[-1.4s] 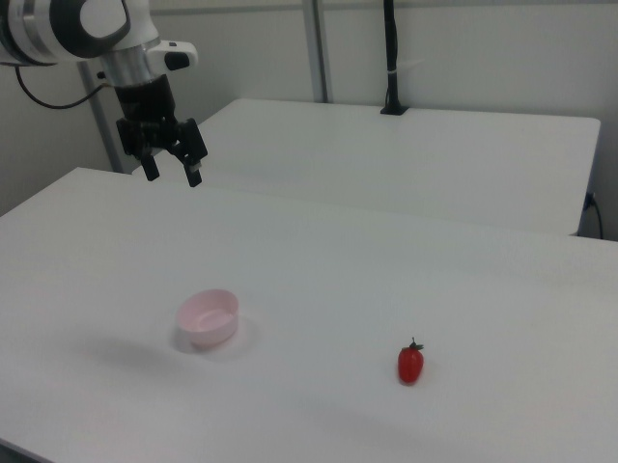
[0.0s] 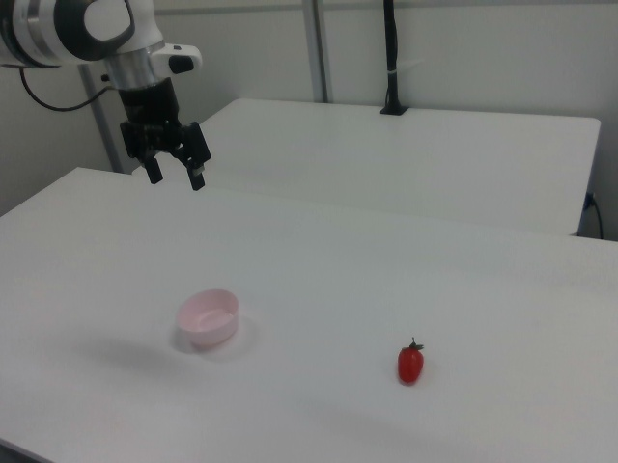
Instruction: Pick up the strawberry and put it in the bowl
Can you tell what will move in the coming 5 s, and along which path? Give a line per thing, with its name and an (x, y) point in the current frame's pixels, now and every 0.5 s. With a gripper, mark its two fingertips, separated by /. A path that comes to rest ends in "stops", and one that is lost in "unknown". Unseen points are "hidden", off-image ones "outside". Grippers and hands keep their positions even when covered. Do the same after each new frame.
red strawberry: (410, 364) (410, 364) (410, 364) (410, 364) (410, 364) (410, 364) (410, 364) (410, 364) (383, 335) (307, 304) (223, 285)
gripper: (199, 188)/(161, 183) (204, 188)/(165, 183) (214, 191)/(173, 187) (279, 214)/(231, 210) (373, 276)/(319, 269) (417, 328)/(364, 318) (430, 360)/(384, 352) (431, 367)/(398, 361) (406, 340)/(383, 337) (331, 287)/(309, 285) (229, 287)/(211, 285)

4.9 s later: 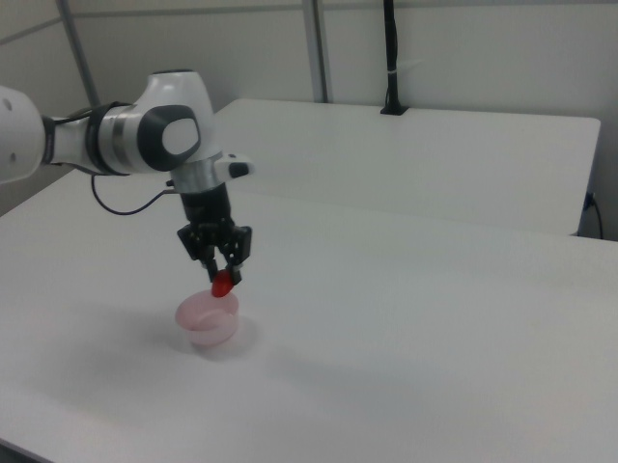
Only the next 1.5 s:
red strawberry: (223, 283) (222, 296) (222, 310) (221, 318)
gripper: (239, 282)/(220, 281) (223, 300)/(206, 297) (220, 272)/(185, 268) (217, 231)/(182, 228)

